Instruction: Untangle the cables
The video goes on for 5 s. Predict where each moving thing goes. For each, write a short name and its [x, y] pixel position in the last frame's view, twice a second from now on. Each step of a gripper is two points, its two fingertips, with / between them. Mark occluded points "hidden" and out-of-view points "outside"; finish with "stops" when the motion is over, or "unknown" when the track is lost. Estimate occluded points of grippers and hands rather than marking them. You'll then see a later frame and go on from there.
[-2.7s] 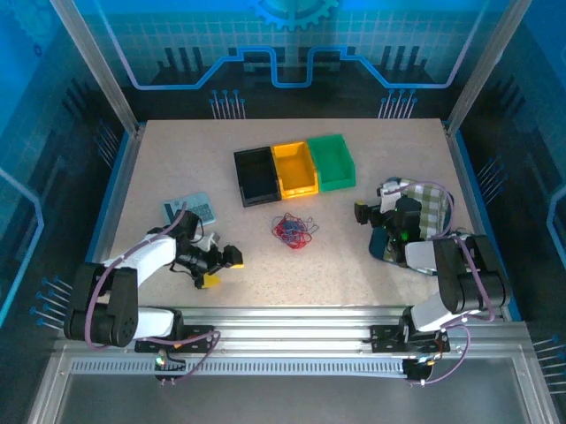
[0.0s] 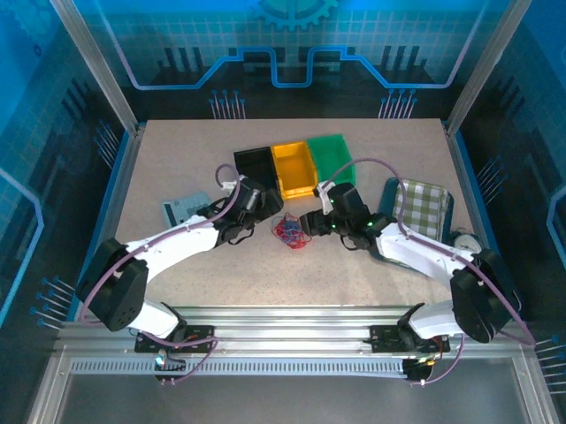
thin black cable: [298, 227] [298, 227] [298, 227] [298, 227] [299, 228] [302, 229] [301, 228] [300, 227] [315, 223] [331, 219] [357, 209]
bundle of thin blue cables: [291, 229] [291, 229] [291, 229] [292, 231] [294, 232] [296, 233] [295, 233] [294, 233] [292, 232] [290, 231] [279, 231]
robot's left gripper: [248, 214]/[274, 200] [256, 228]/[282, 213] [259, 235]/[283, 221] [272, 232]/[285, 225] [282, 227]/[283, 227] [285, 227]/[286, 227] [283, 227]/[284, 227] [283, 227]/[284, 226] [282, 228]/[283, 227] [277, 228]/[278, 228] [268, 231]/[269, 231]
robot's right gripper: [304, 219]/[323, 212] [295, 225]/[313, 219] [294, 228]/[312, 223] [297, 226]/[303, 224] [297, 222]/[308, 218] [299, 220]/[312, 216] [300, 230]/[311, 227] [307, 228]/[307, 228] [345, 195]/[345, 195] [394, 192]/[394, 192] [429, 191]/[429, 191]

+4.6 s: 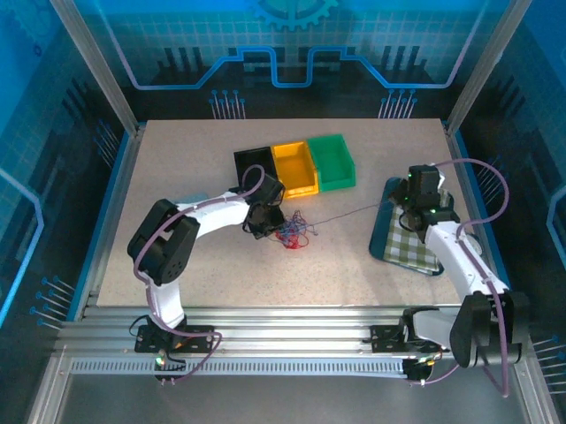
thin black cable: [334, 218] [363, 207] [384, 193] [375, 171] [367, 148] [355, 127] [343, 140] [340, 167] [336, 163] [328, 149] [332, 161]
thin black cable: [294, 225] [283, 226] [275, 227] [285, 226] [294, 225] [297, 223] [298, 222] stops
thin red cable: [291, 231] [279, 231] [272, 230] [281, 230] [291, 230] [295, 228] [295, 227] stops
thin red cable: [293, 237] [281, 237] [273, 237] [283, 237] [293, 236] [296, 235] [296, 234] [298, 232] stops
bundle of thin blue cables: [289, 231] [277, 231] [269, 230] [279, 230] [288, 229] [291, 227] [292, 226] stops
robot's left gripper: [275, 230]/[276, 229] [264, 232]/[265, 231] [249, 232]/[250, 231] [270, 232]/[271, 231] [276, 228]/[277, 227] [279, 225]/[280, 224] [279, 225]/[280, 224] [282, 222]/[283, 222] stops
robot's right gripper: [404, 191]/[404, 191] [437, 188]/[437, 188] [447, 178]/[447, 178] [388, 127]/[388, 127] [378, 80]/[378, 80] [373, 46]/[373, 46] [356, 86]/[356, 86] [347, 126]/[347, 126] [336, 121]/[336, 121] [331, 108]/[331, 108] [335, 143]/[335, 143]

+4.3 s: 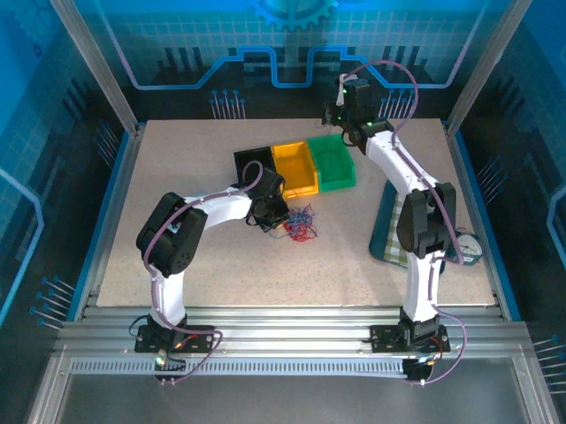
thin black cable: [327, 144] [330, 156] [333, 168] stops
robot's right gripper: [330, 106]/[330, 106] [332, 129]/[332, 129] [334, 153]/[334, 153] [334, 165]/[334, 165] [328, 155]/[328, 155] [326, 151]/[336, 152] [327, 163]/[338, 163] [302, 210]/[311, 208] [302, 212]/[310, 210] [306, 213]/[310, 212] [309, 200]/[309, 200]

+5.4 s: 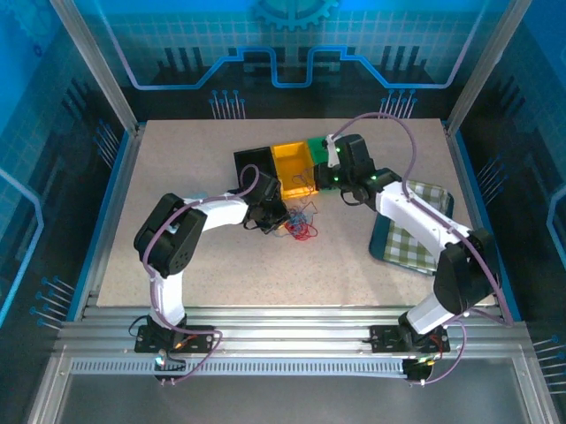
thin black cable: [305, 184] [332, 161] stops
thin red cable: [301, 220] [301, 220] [300, 220] [299, 220] [297, 222] [302, 219] [307, 215] [313, 213] [323, 214] [334, 214] [340, 215]
thin red cable: [301, 230] [301, 230] [301, 230] [300, 231] [298, 231] [293, 230] [287, 229] [283, 228] [286, 226] stops
bundle of thin blue cables: [293, 222] [292, 222] [292, 222] [291, 222] [290, 223] [285, 223] [280, 223] [276, 223] [279, 223] stops
robot's left gripper: [285, 222]/[286, 221] [284, 222]/[285, 221] [284, 222]/[285, 221] [283, 223]/[284, 222] [282, 223]/[283, 222] [282, 223]/[283, 222] [278, 225]/[279, 224] [264, 228]/[265, 228] [266, 224]/[266, 223] [265, 225]/[268, 221] [255, 233]/[265, 221]
robot's right gripper: [317, 172]/[317, 172] [342, 149]/[342, 149] [342, 149]/[342, 149] [335, 141]/[341, 142] [328, 163]/[339, 163] [304, 207]/[313, 205] [309, 203]/[309, 203] [363, 185]/[363, 185] [385, 185]/[385, 185] [395, 192]/[395, 192] [384, 184]/[384, 184]

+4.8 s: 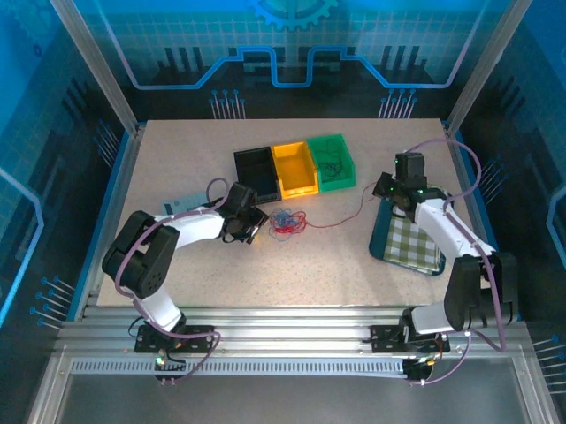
thin red cable: [340, 215] [340, 216] [340, 216] [341, 209] [359, 204] [362, 193] [340, 180] [318, 167] [303, 162] [299, 169] [298, 171]
robot's left gripper: [255, 233]/[263, 222] [259, 226]/[274, 214] [271, 232]/[287, 224] [280, 227]/[284, 225] stops
robot's right gripper: [385, 185]/[385, 185] [384, 184]/[384, 184] [384, 183]/[384, 183] [385, 174]/[385, 174] [412, 167]/[412, 167] [399, 152]/[399, 152] [366, 115]/[366, 115] [347, 97]/[347, 97] [320, 112]/[320, 112] [305, 137]/[305, 137] [297, 156]/[297, 156]

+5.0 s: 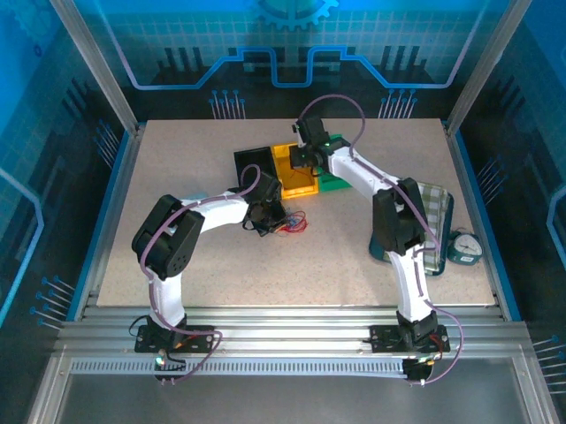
robot's right gripper: [297, 156]/[297, 156] [295, 166]/[295, 166] [288, 160]/[299, 158] [301, 153]/[316, 151] [305, 211]/[317, 209] [302, 220]/[310, 219] [303, 224]/[310, 224] [302, 227]/[309, 227] [299, 227]/[305, 227] [312, 223]/[312, 223] [342, 211]/[342, 211]

